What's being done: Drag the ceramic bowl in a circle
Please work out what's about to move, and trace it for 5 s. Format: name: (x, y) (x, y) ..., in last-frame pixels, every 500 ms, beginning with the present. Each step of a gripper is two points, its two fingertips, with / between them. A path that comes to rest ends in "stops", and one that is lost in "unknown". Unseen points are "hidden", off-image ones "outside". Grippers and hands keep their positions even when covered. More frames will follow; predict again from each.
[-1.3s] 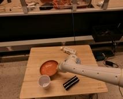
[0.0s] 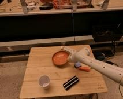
orange ceramic bowl: (61, 58) (60, 67) (57, 68) (58, 66) (61, 65) (64, 65) (60, 70) (55, 65) (57, 63) (63, 63) (61, 66)
robot's right gripper: (68, 62)/(67, 61) (69, 71)/(68, 71) (65, 72)/(64, 71) (63, 64)/(62, 63) (66, 61)/(65, 61) (72, 69)/(71, 68) (68, 74)/(67, 74) (61, 69)/(61, 68) (63, 63)/(63, 62) (72, 65)/(72, 64) (72, 72)/(71, 71)

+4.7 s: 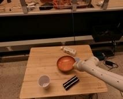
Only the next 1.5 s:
orange ceramic bowl: (66, 64) (58, 67) (52, 66) (55, 63)
robot's right gripper: (74, 68)/(73, 67) (67, 72)/(66, 72) (58, 69)/(57, 68) (62, 66)/(61, 66)

